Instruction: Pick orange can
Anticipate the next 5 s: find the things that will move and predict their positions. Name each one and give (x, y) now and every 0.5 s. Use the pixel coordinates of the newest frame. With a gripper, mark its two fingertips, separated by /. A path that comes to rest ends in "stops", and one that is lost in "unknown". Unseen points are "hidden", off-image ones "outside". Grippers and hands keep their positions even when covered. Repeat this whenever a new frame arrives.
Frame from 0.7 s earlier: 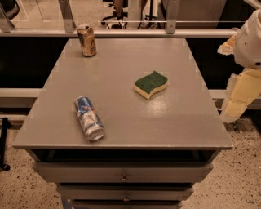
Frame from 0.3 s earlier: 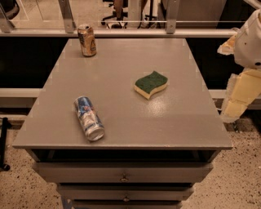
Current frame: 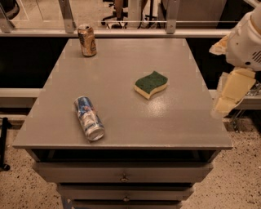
robot gripper: (217, 116)/(211, 51) (185, 99)/(186, 46) (162, 90)/(168, 43) (146, 84)/(155, 41) (132, 77)/(144, 38) (117, 65)/(134, 33) (106, 55)/(123, 29) (93, 53)/(109, 30) (83, 52)/(98, 30) (76, 50)/(88, 31) (77, 47)/(85, 33)

